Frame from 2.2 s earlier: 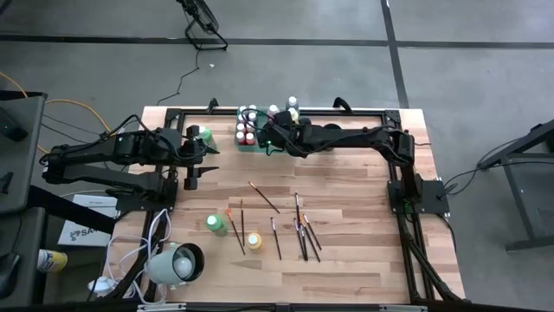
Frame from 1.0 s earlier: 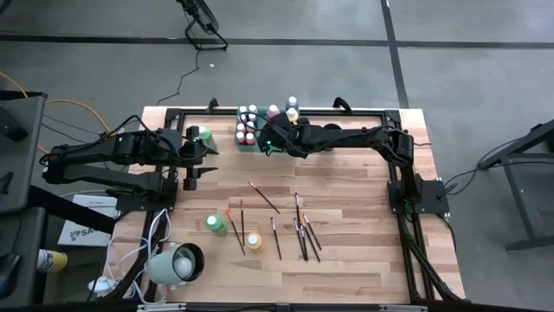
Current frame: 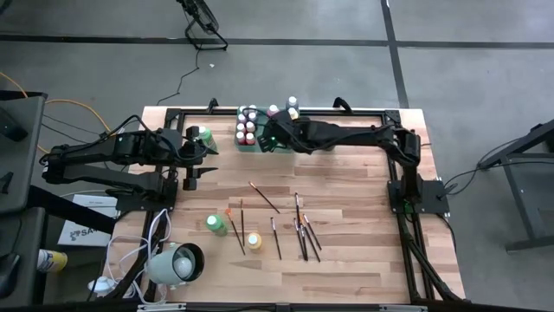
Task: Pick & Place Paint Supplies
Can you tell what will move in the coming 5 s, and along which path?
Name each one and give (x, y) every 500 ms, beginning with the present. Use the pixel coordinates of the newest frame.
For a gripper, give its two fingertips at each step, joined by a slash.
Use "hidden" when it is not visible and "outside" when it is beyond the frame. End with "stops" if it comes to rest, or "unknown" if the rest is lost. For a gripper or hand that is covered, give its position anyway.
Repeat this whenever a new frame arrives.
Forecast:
robot's left gripper: (218, 154)/(218, 167) (217, 155)/(217, 168) (202, 134)/(207, 146) (194, 127)/(200, 138) (195, 121)/(199, 132) (198, 126)/(202, 137) (195, 126)/(200, 137) (196, 126)/(203, 141) (196, 132)/(205, 146) (201, 129)/(210, 142) (204, 132)/(211, 141)
robot's right gripper: (270, 131)/(282, 126) (269, 153)/(276, 143) (274, 171)/(280, 159) (280, 163)/(286, 150) (301, 151)/(306, 137) (314, 147)/(318, 132) (315, 145)/(318, 130) (316, 141)/(320, 127) (316, 142)/(320, 127) (315, 140)/(318, 125) (313, 138)/(317, 123)

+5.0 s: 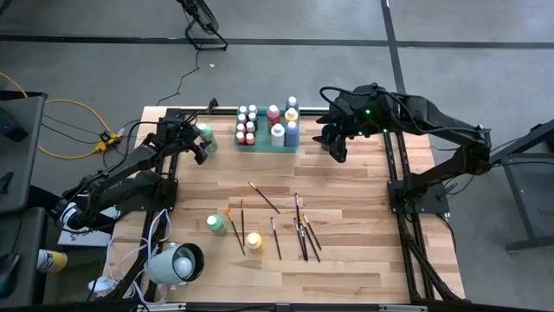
green paint bottle: (207, 138) (210, 125) (213, 112) (241, 119) (261, 126) (260, 122) (260, 122) (261, 127) (263, 117) (266, 100) (270, 95)
robot's left gripper: (204, 132)/(211, 141) (209, 120)/(213, 127) (209, 104)/(213, 112) (237, 114)/(240, 123) (260, 119)/(261, 129) (259, 118)/(261, 128) (260, 119)/(261, 129) (260, 119)/(261, 129) (251, 111)/(254, 125) (240, 107)/(244, 121) (239, 110)/(243, 124)
robot's right gripper: (313, 138)/(317, 123) (302, 130)/(306, 115) (273, 118)/(276, 103) (249, 117)/(251, 103) (252, 125)/(253, 111) (254, 121)/(257, 106) (253, 121)/(256, 106) (254, 118)/(255, 111) (258, 105)/(260, 99) (271, 73)/(275, 69) (266, 88)/(270, 84)

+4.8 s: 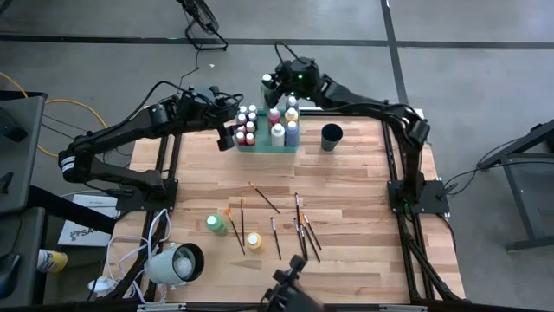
green paint bottle: (268, 90) (274, 101) (276, 104) (278, 106) stops
robot's left gripper: (240, 108)/(244, 122) (239, 110)/(243, 124) (239, 110)/(243, 123) (239, 110)/(243, 123) (239, 110)/(243, 124) (239, 110)/(243, 124) (238, 113)/(241, 127) (222, 140)/(221, 154) (217, 163)/(214, 177) (215, 194)/(207, 207) (211, 209)/(203, 222)
robot's right gripper: (264, 80)/(268, 76) (269, 91)/(273, 87) (272, 90)/(277, 87) (275, 95)/(280, 92) (276, 98)/(282, 95) (275, 99)/(282, 94) (279, 94)/(287, 88) (306, 114)/(312, 106) (314, 147)/(320, 138) (318, 172)/(324, 163) (335, 188)/(338, 180)

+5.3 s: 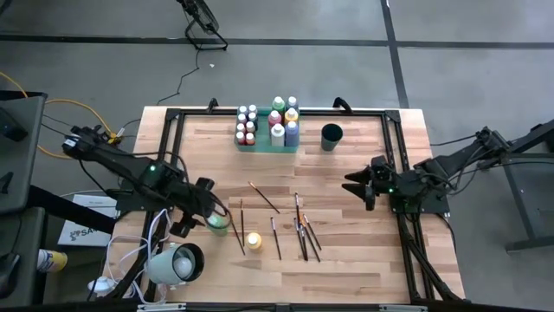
green paint bottle: (216, 225) (218, 225) (223, 213) (229, 198) (237, 163) (252, 123) (259, 112) (263, 116) stops
robot's left gripper: (212, 211)/(205, 224) (218, 216)/(212, 229) (218, 217)/(215, 224) (224, 209)/(222, 217) (232, 159)/(232, 167) (246, 112)/(247, 119) (255, 106)/(255, 113) (258, 114)/(258, 120) (262, 117)/(262, 123) (262, 116)/(261, 124) (264, 112)/(264, 120)
robot's right gripper: (342, 185)/(344, 177) (342, 187)/(344, 178) (343, 189)/(344, 180) (342, 189)/(344, 180) (342, 185)/(345, 177) (342, 182)/(345, 174) (343, 176)/(346, 169) (343, 174)/(347, 167) stops

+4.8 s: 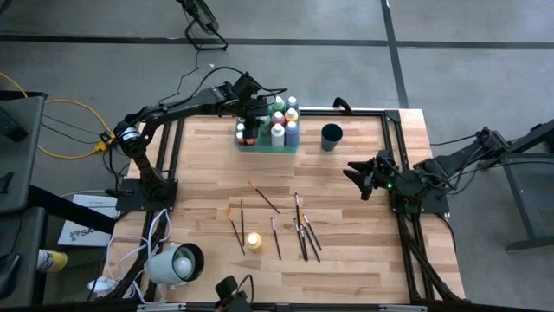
robot's left gripper: (264, 113)/(264, 122) (265, 109)/(265, 118) (267, 99)/(267, 114) (266, 90)/(267, 106) (261, 93)/(262, 110) (252, 117)/(251, 134) (251, 159)/(247, 177) (250, 196)/(247, 215) (259, 223)/(252, 241) (258, 234)/(251, 251) (257, 232)/(251, 249)
robot's right gripper: (343, 171)/(347, 164) (343, 171)/(347, 164) (343, 171)/(347, 165) (342, 173)/(345, 165) (347, 176)/(345, 167) (348, 177)/(348, 169) (349, 184)/(347, 176) stops

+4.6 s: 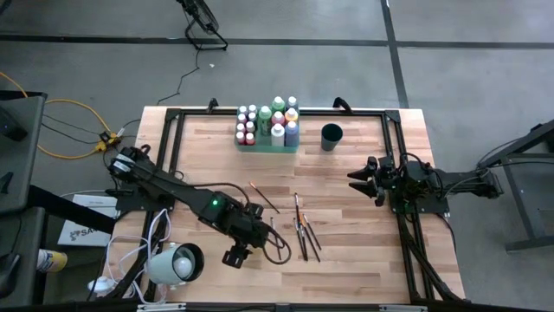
robot's left gripper: (259, 234)/(252, 252) (258, 233)/(252, 248) (256, 236)/(253, 243) (257, 203)/(255, 211) (261, 154)/(260, 161) (262, 126)/(260, 133) (263, 122)/(261, 129) (262, 123)/(261, 129) (262, 125)/(261, 131) (265, 122)/(262, 131) (268, 112)/(265, 121)

